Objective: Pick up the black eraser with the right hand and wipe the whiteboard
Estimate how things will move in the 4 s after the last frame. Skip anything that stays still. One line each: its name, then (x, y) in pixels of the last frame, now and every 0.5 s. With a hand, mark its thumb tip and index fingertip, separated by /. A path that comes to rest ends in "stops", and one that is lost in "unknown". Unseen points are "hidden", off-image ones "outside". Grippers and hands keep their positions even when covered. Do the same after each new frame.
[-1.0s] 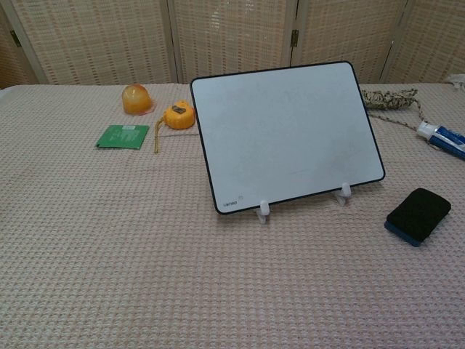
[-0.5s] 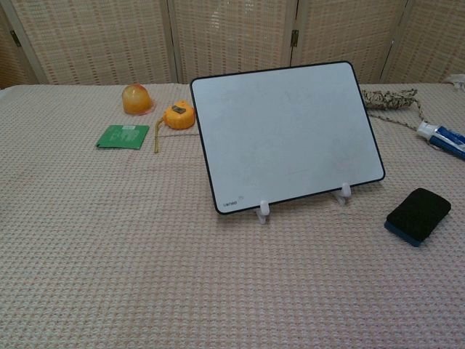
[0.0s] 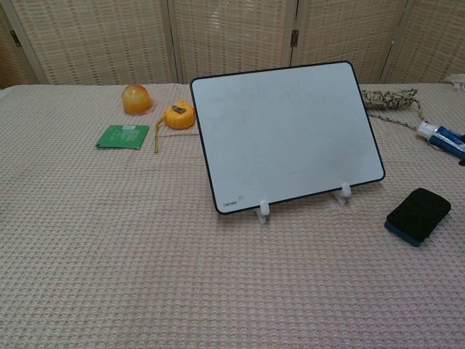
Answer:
black eraser with blue base: (418, 217) (418, 217) (418, 217) (418, 217) (415, 209) (393, 177) (350, 132) (320, 119) (316, 119)
right robot hand: (464, 212)/(460, 163) (464, 229)/(436, 184) (463, 233)/(414, 191) (450, 230)/(401, 192) (434, 222)/(397, 193) (406, 190)/(382, 162) (358, 148)/(344, 116) (329, 135)/(315, 96) (333, 140)/(310, 68)

